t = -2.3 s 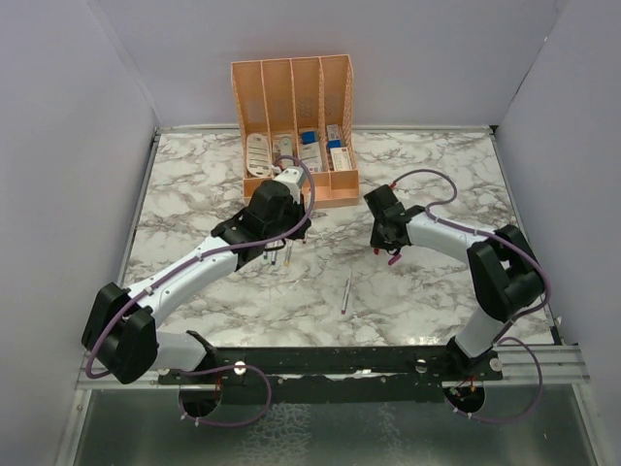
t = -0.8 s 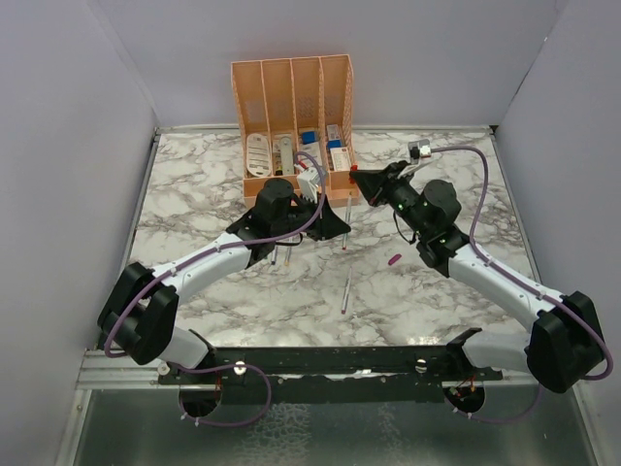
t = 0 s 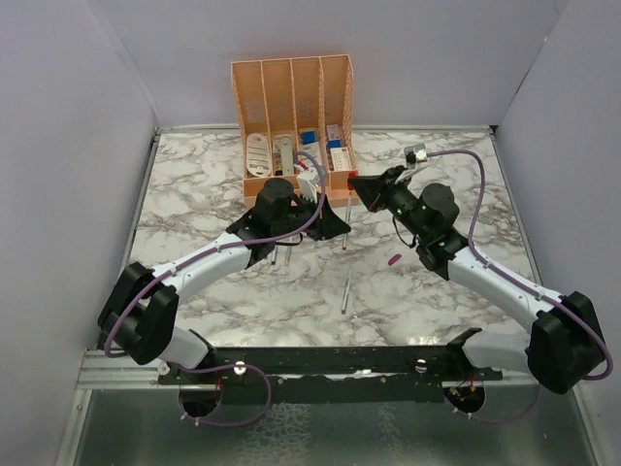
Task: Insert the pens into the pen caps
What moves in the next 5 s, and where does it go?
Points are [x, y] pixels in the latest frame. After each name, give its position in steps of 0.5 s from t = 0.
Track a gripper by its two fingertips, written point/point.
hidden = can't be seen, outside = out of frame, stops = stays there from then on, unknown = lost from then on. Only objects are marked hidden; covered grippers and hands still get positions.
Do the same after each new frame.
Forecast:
white pen with red tip: [347, 221] [347, 221] [346, 218] [342, 215] [335, 215] [327, 216] [318, 223] [310, 233] [309, 240] [304, 243] [303, 244]
red pen cap: [351, 179] [350, 184] [347, 189] [341, 192] [332, 193] [327, 194] [319, 200] [312, 211] [314, 218] hidden hidden
robot's left gripper: [349, 227]/[350, 227] [349, 226]/[350, 227] [348, 222]/[349, 222] [344, 218]/[345, 218] [334, 218]/[335, 219] [326, 216]/[328, 216] [317, 222]/[318, 223] [311, 240]/[313, 241] [308, 245]/[310, 245] [299, 246]/[308, 247] [302, 237]/[311, 238]
robot's right gripper: [351, 179]/[352, 178] [350, 181]/[352, 181] [347, 188]/[348, 187] [343, 192]/[344, 192] [331, 197]/[332, 196] [326, 196]/[328, 196] [321, 196]/[326, 194] [344, 172]/[355, 170] [355, 184]/[367, 183] [355, 190]/[367, 189] [365, 199]/[377, 199]

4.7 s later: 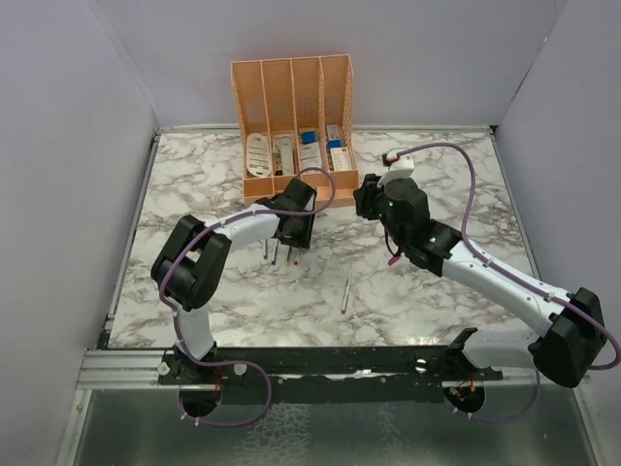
robot's left gripper: [300, 245]/[308, 246] [303, 230]/[312, 232] [327, 266]/[336, 270] [333, 286]/[342, 291] [336, 291]/[345, 296] [341, 290]/[349, 296] [342, 293]/[351, 300] [337, 293]/[345, 299] [336, 293]/[340, 295] stops
robot's right gripper: [356, 191]/[367, 190] [370, 215]/[383, 217] [389, 240]/[400, 244] [397, 247]/[408, 252] [399, 251]/[410, 256] [401, 252]/[412, 257] [401, 252]/[412, 257] [402, 248]/[413, 253] [401, 242]/[412, 247] [402, 243]/[413, 248] [405, 245]/[416, 251]

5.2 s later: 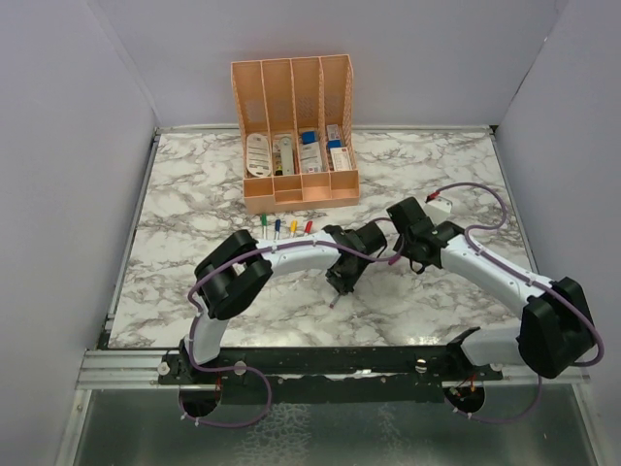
white pen with purple tip: [343, 289] [343, 289] [308, 269] [291, 263] [304, 243] [306, 238] [304, 230] [308, 226] [329, 230] [351, 226] [358, 224]
purple pen cap: [394, 259] [394, 259] [394, 259] [394, 259] [394, 259] [394, 259] [391, 256] [386, 247] [379, 192] [375, 182] [375, 179]
robot's left gripper: [334, 293]/[337, 295] [335, 293]/[337, 294] [293, 267]/[295, 268] [283, 267]/[285, 268] [303, 241]/[304, 242] [301, 231]/[303, 232] [290, 222]/[292, 223] [300, 225]/[302, 225] [327, 234]/[329, 235] [355, 230]/[356, 231] [360, 229]/[362, 230]
robot's right gripper: [405, 246]/[415, 251] [403, 250]/[413, 254] [393, 260]/[403, 264] [390, 253]/[400, 257] [392, 254]/[402, 259] [392, 257]/[401, 262] [392, 256]/[395, 257] [388, 243]/[390, 244] [380, 178]/[382, 179] [374, 180]/[375, 180] [375, 177]/[376, 176]

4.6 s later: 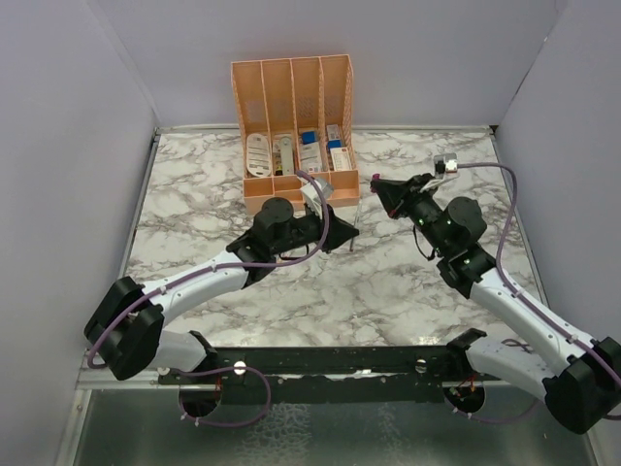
white pen with purple tip: [355, 225] [359, 224] [360, 223] [359, 221] [358, 221] [357, 219] [354, 219] [352, 219] [350, 219] [345, 217] [340, 213]
purple pen cap: [375, 183] [375, 178] [370, 181] [367, 184] [365, 185] [364, 186] [360, 190] [356, 194] [352, 196] [347, 196] [343, 192]
robot's left gripper: [357, 229]/[358, 230] [361, 230]/[362, 231] [361, 228]/[362, 230] [360, 227]/[361, 228] [359, 227]/[361, 228] [356, 224]/[358, 225] [356, 227]/[357, 228] [352, 223]/[353, 224] [351, 223]/[352, 224] [347, 219]/[349, 219] [338, 213]/[340, 214]
robot's right gripper: [375, 180]/[377, 180] [374, 176]/[375, 175] [370, 179]/[371, 178] [368, 182]/[369, 182] [365, 182]/[367, 182] [364, 184]/[365, 184] [357, 189]/[359, 189] [354, 194]/[355, 193] [352, 195]/[353, 195] [345, 195]/[347, 194] [341, 195]/[342, 194]

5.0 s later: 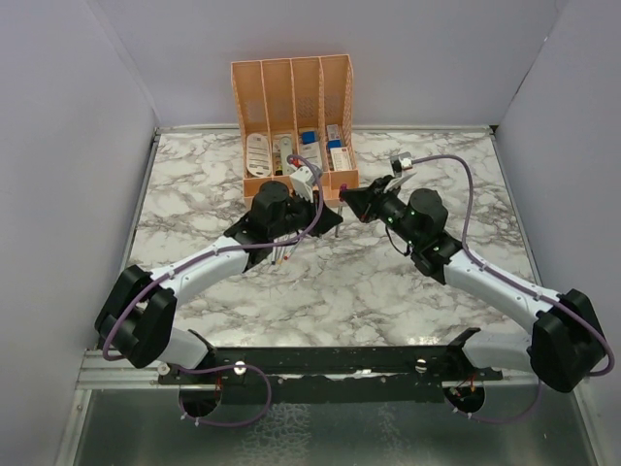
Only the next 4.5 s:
white pen with purple tip: [340, 213] [330, 207] [312, 249] [314, 248] [319, 240] stops
purple pen cap: [343, 192] [328, 184] [316, 228] [322, 230] [328, 222] stops
robot's left gripper: [339, 213]/[340, 214] [331, 210]/[332, 211] [313, 253]/[315, 253] [313, 251]/[315, 251] [315, 238]/[323, 240] [313, 227]/[322, 229] [239, 207]/[250, 206] [184, 219]/[198, 213] [180, 221]/[198, 214] [165, 223]/[198, 209]
robot's right gripper: [341, 195]/[343, 194] [330, 207]/[339, 203] [349, 179]/[363, 175] [362, 181]/[378, 179] [362, 185]/[378, 183] [370, 185]/[389, 186] [443, 187]/[460, 197] [475, 193]/[489, 206] [473, 197]/[487, 211] [473, 198]/[487, 212]

